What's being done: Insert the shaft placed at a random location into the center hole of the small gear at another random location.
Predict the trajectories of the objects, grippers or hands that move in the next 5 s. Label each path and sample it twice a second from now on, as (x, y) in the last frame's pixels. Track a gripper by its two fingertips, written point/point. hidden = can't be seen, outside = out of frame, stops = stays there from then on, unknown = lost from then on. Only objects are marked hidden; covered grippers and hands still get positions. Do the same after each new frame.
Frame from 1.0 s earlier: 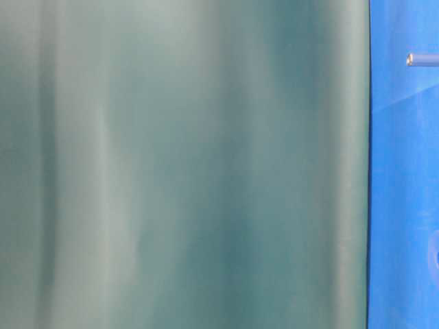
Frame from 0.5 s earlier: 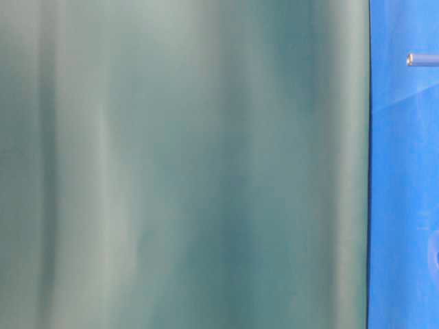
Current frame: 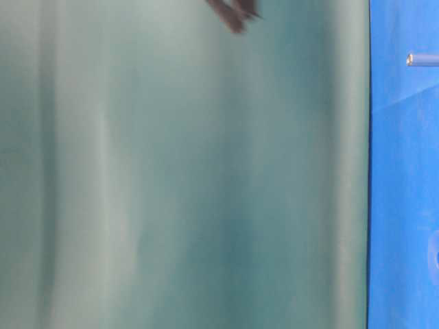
light blue metal shaft: (427, 60) (427, 60) (427, 60) (412, 63) (362, 80) (366, 117) (383, 172) (399, 227) (412, 268) (398, 262) (371, 259)
black robot gripper: (256, 16)/(239, 31) (394, 64)/(366, 64) (417, 65)/(404, 65) (403, 68)/(395, 69) (342, 83)/(337, 85) (345, 121)/(340, 123) (362, 178)/(358, 179) (378, 235)/(375, 234) (391, 278)/(387, 276) (375, 272)/(372, 271) (346, 266)/(344, 265)

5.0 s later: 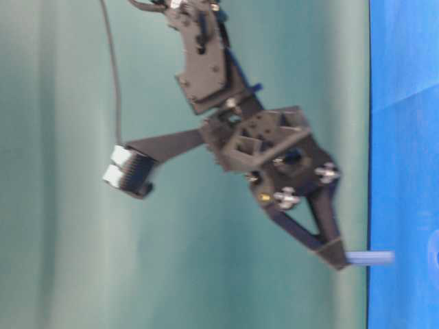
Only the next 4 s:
light blue metal shaft: (368, 258) (411, 260) hidden hidden (435, 260) stops
black robot gripper: (344, 266)/(341, 265) (396, 270)/(392, 270) (430, 274)/(427, 272) (437, 272)/(432, 267) (408, 274)/(400, 268) (332, 256)/(326, 252) (261, 206)/(257, 204) (232, 127)/(229, 127) (224, 103)/(220, 109)

